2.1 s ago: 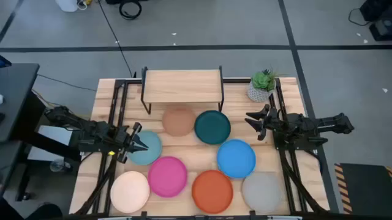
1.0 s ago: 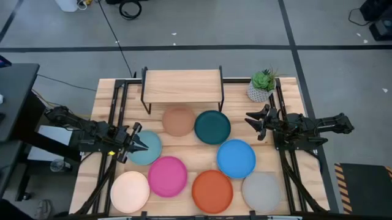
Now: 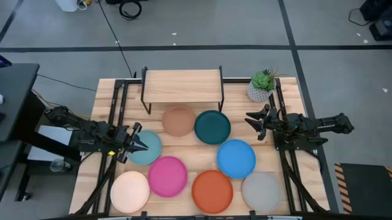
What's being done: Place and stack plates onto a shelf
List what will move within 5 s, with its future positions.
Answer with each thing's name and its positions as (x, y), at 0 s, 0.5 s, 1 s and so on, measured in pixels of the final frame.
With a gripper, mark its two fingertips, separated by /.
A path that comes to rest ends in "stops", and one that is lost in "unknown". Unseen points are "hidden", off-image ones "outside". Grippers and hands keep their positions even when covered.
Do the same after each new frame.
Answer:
blue plate: (236, 159) (236, 159) (236, 159) (236, 159) (236, 159) (236, 159) (237, 158) (234, 156) (221, 139) (206, 106) (202, 87)
robot's left gripper: (148, 148)/(148, 150) (148, 147)/(148, 148) (148, 147)/(148, 148) (141, 141)/(141, 142) (154, 138)/(154, 139) (162, 131)/(162, 137) (162, 131)/(162, 138) (162, 131)/(162, 138) (162, 131)/(162, 138) (162, 132)/(163, 139) (163, 135)/(162, 141)
robot's right gripper: (244, 118)/(246, 114) (244, 118)/(246, 114) (246, 117)/(247, 112) (242, 126)/(242, 121) (241, 138)/(242, 134) (243, 143)/(245, 136) (244, 145)/(245, 142) (241, 143)/(241, 143) (228, 125)/(228, 124) (212, 87)/(213, 87) (212, 73)/(212, 73)

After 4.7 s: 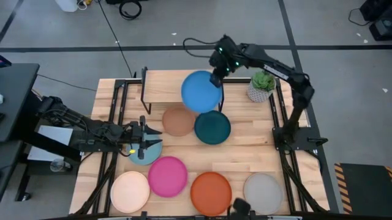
blue plate: (202, 92) (202, 83) (197, 84) (197, 84) (197, 84) (197, 84) (197, 84) (197, 84) hidden hidden hidden
dark teal plate: (213, 128) (213, 128) (213, 128) (213, 128) (213, 128) (213, 128) (213, 128) (207, 139) (203, 116) (198, 92) (198, 83)
robot's right gripper: (211, 78)/(211, 77) (213, 72)/(213, 71) (217, 70)/(219, 68) (217, 90)/(218, 87) (216, 132)/(216, 128) (220, 146)/(218, 138) (220, 144)/(219, 139) (219, 151)/(219, 151) (208, 125)/(208, 125) (205, 101)/(205, 100) (208, 100)/(207, 97)

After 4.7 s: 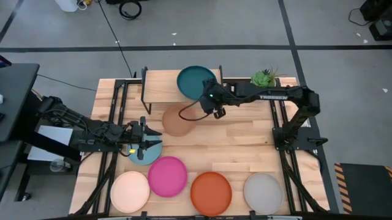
salmon plate: (179, 121) (179, 121) (179, 121) (179, 121) (179, 121) (179, 121) (185, 127) (189, 125) (168, 86) (161, 87) (165, 86)
robot's left gripper: (163, 135)/(162, 141) (163, 135)/(162, 141) (163, 135)/(162, 141) (170, 142)/(169, 148) (181, 136)/(182, 142) (183, 131)/(184, 136) (185, 138)/(185, 139) (188, 145)/(188, 145) (173, 103)/(173, 103) (169, 101)/(169, 101) (173, 102)/(173, 103)
robot's right gripper: (205, 99)/(205, 98) (211, 100)/(210, 96) (215, 96)/(214, 92) (219, 111)/(219, 107) (223, 130)/(223, 125) (223, 141)/(223, 136) (222, 143)/(223, 138) (228, 138)/(229, 133) stops

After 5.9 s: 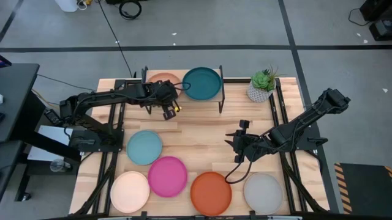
magenta plate: (167, 177) (167, 177) (167, 177) (168, 177) (169, 177) (170, 177) (184, 133) (198, 89) (203, 76) (202, 80) (202, 83)
dark orange plate: (211, 194) (211, 194) (211, 194) (212, 194) (217, 195) (221, 196) stops
robot's left gripper: (172, 100)/(172, 100) (170, 96)/(172, 101) (178, 136)/(177, 143) (180, 156)/(179, 163) (179, 159)/(178, 163) (176, 157)/(176, 157) (194, 117)/(194, 117) (191, 65)/(191, 65) (189, 65)/(189, 65) (188, 66)/(189, 66) (189, 63)/(192, 67)

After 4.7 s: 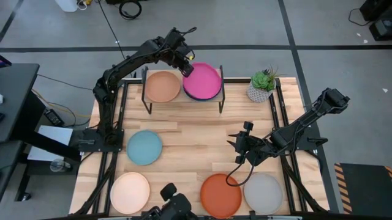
light teal plate: (144, 147) (144, 147) (144, 147) (144, 147) (144, 147) (144, 148) (145, 149) (145, 149) (147, 148) (167, 144) (178, 113)
robot's left gripper: (188, 66)/(190, 68) (196, 69)/(197, 74) (184, 130)/(183, 136) (160, 142)/(161, 148) (164, 145)/(165, 150) (157, 148)/(160, 152) (159, 149)/(162, 153) (162, 150)/(165, 154) (160, 151)/(163, 155) (172, 160)/(172, 160) (184, 130)/(184, 130)

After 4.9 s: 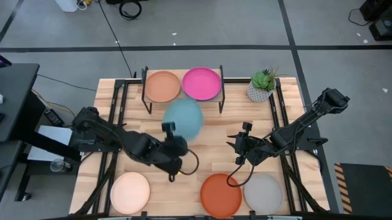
light teal plate: (183, 120) (160, 85) (162, 82) stops
robot's left gripper: (185, 139)/(185, 140) (166, 105)/(166, 106) (167, 94)/(167, 95) (169, 95)/(169, 96) (171, 101)/(173, 106) (162, 153)/(164, 158) (153, 187)/(157, 190) (150, 196)/(154, 198) (146, 194)/(151, 197) (146, 193)/(151, 195) (147, 191)/(150, 194)
robot's right gripper: (227, 142)/(228, 137) (227, 142)/(228, 137) (226, 142)/(227, 137) (226, 142)/(227, 137) (226, 142)/(227, 137) (226, 142)/(227, 137) (224, 142)/(225, 137) (221, 138)/(222, 134) stops

